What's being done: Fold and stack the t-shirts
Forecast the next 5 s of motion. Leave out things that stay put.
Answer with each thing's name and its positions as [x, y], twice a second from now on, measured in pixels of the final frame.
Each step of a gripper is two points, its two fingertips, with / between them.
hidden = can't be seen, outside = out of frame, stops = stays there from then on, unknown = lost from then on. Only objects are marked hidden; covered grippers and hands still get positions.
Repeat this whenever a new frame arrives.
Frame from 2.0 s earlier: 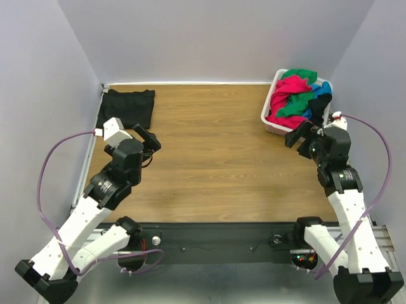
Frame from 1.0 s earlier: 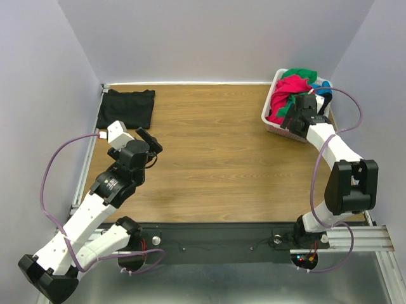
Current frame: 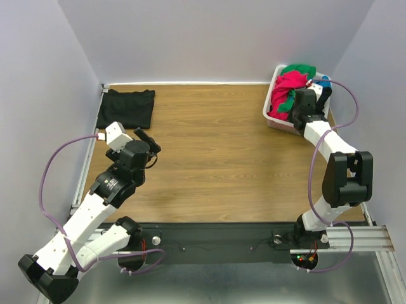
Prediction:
red t-shirt: [288, 96] [288, 96] [289, 98] [298, 89] [296, 79] [264, 85] [197, 125] [200, 161] [216, 168] [220, 170] [221, 169]
left gripper: [136, 129]/[107, 153] [136, 130]/[107, 153] [134, 130]/[106, 154] [131, 131]/[104, 155] [127, 129]/[100, 155] [126, 128]/[99, 153] [126, 127]/[99, 152] [132, 133]/[105, 157] [163, 173]/[150, 186] [173, 187]/[163, 197] [173, 185]/[169, 190]
right gripper: [289, 119]/[296, 123] [291, 120]/[294, 123] [298, 113]/[300, 115] [317, 92]/[318, 94] outside outside [187, 44]/[188, 46] [258, 134]/[260, 136] [279, 162]/[281, 165] [283, 168]/[285, 171] [283, 165]/[285, 168]

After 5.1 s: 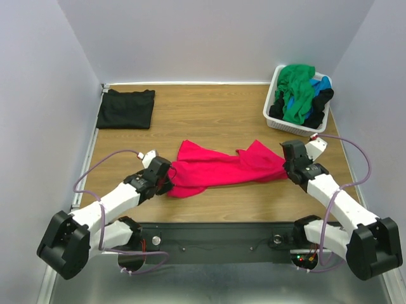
red t-shirt: [221, 168] [229, 144] [230, 144] [227, 162] [224, 153] stops
left gripper: [173, 184]/[170, 187] [151, 132]/[150, 135] [138, 121]/[136, 123] [161, 123]/[155, 129] [176, 144]/[159, 153] [178, 170]/[167, 176] [174, 174]/[170, 177] [172, 171]/[169, 173] [168, 172]/[165, 175] [168, 172]/[166, 174] [165, 170]/[162, 173]
right gripper: [284, 165]/[285, 168] [311, 124]/[313, 126] [321, 111]/[324, 113] [283, 123]/[290, 128] [269, 138]/[286, 150] [268, 167]/[284, 177] [264, 179]/[281, 189] [263, 182]/[279, 191] [258, 189]/[273, 197] [258, 195]/[272, 201] [268, 192]/[271, 195]

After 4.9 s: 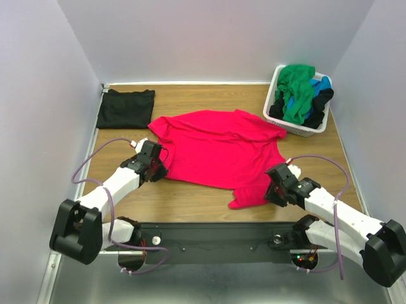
red t-shirt: [223, 153] [219, 150] [226, 134] [226, 129] [224, 167] [215, 177] [208, 110] [212, 136] [215, 173] [205, 184] [203, 188]
left gripper: [167, 171]/[164, 174] [159, 168]/[156, 170] [157, 133]/[155, 136] [104, 106]/[101, 108] [113, 113]/[110, 115] [155, 125]/[153, 127] [115, 88]/[112, 90] [96, 102]/[93, 104] [73, 131]/[69, 132] [147, 126]/[144, 129] [155, 116]/[139, 131]
right gripper: [265, 197]/[268, 199] [275, 180]/[277, 183] [288, 139]/[290, 142] [336, 98]/[339, 98] [335, 98]/[338, 96] [262, 120]/[264, 123] [295, 73]/[298, 74] [339, 90]/[342, 89] [351, 106]/[354, 105] [259, 120]/[261, 123] [250, 119]/[263, 126]

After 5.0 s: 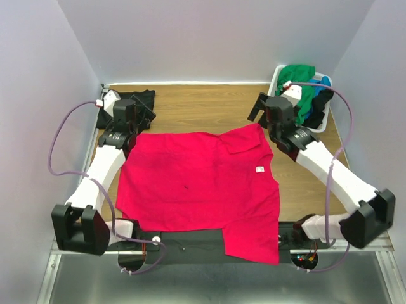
left gripper: [155, 116]/[138, 131] [159, 140]/[143, 155] [162, 148]/[146, 163] [162, 148]/[147, 163] [162, 149]/[147, 163] [162, 148]/[147, 162] stops
right gripper: [250, 118]/[263, 126] [244, 139]/[257, 146] [243, 143]/[252, 148] [246, 140]/[250, 143] [246, 133]/[249, 135] [239, 116]/[244, 120] [232, 110]/[244, 120] [232, 117]/[246, 125] [227, 122]/[242, 129] [224, 121]/[239, 129] [218, 106]/[233, 115]

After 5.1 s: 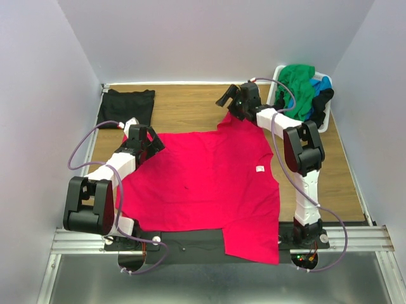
left gripper: [164, 147]/[148, 160] [162, 145]/[147, 158] [162, 144]/[146, 157] [161, 144]/[145, 157] [160, 144]/[144, 157] [161, 144]/[146, 157] [166, 143]/[151, 155] [170, 134]/[155, 146] [166, 132]/[150, 144] [152, 132]/[136, 146] [132, 125]/[119, 135]
right gripper: [218, 104]/[232, 113] [216, 102]/[231, 112] [219, 115]/[233, 122] [220, 119]/[235, 125] [221, 122]/[236, 127] [228, 135]/[243, 140] [233, 141]/[248, 145] [245, 139]/[259, 143] [247, 136]/[261, 140] [251, 132]/[265, 137] [233, 101]/[247, 105]

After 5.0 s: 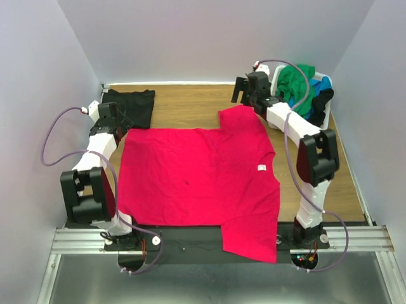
red t-shirt: [204, 180] [204, 180] [204, 180] [204, 180] [204, 180] [204, 180] [204, 180] [204, 181] [204, 186] [204, 193] [204, 193]
left gripper: [132, 125]/[119, 135] [134, 129]/[122, 137] [134, 129]/[125, 136] [134, 129]/[127, 134] [134, 130]/[129, 134] [133, 129]/[130, 133] [133, 130]/[131, 133] [133, 132]/[131, 135] [130, 142]/[127, 145] [128, 152]/[126, 155] [128, 154]/[126, 157]
right gripper: [233, 101]/[247, 105] [228, 103]/[241, 105] [227, 104]/[241, 106] [227, 107]/[241, 108] [230, 108]/[241, 110] [235, 109]/[242, 110] [243, 109]/[246, 111] [252, 113]/[255, 115] [265, 137]/[268, 139] [270, 154]/[273, 157] [271, 158]/[273, 161]

